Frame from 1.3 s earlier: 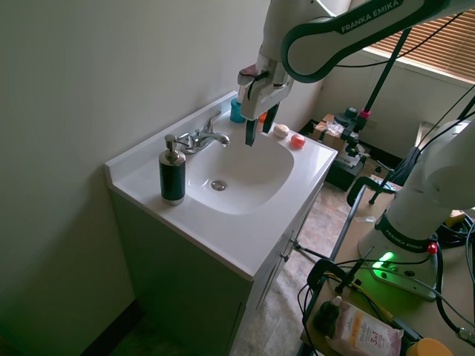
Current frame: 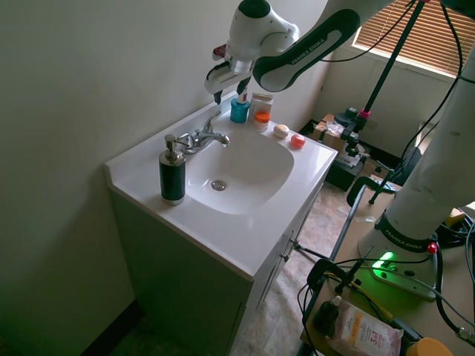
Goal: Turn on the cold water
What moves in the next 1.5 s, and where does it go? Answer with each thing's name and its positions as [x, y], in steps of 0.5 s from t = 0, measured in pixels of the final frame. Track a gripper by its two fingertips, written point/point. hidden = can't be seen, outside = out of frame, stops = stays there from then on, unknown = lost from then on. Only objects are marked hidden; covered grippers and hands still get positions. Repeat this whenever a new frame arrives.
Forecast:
gripper: [246, 92]/[226, 100] [243, 99]/[224, 108] stops

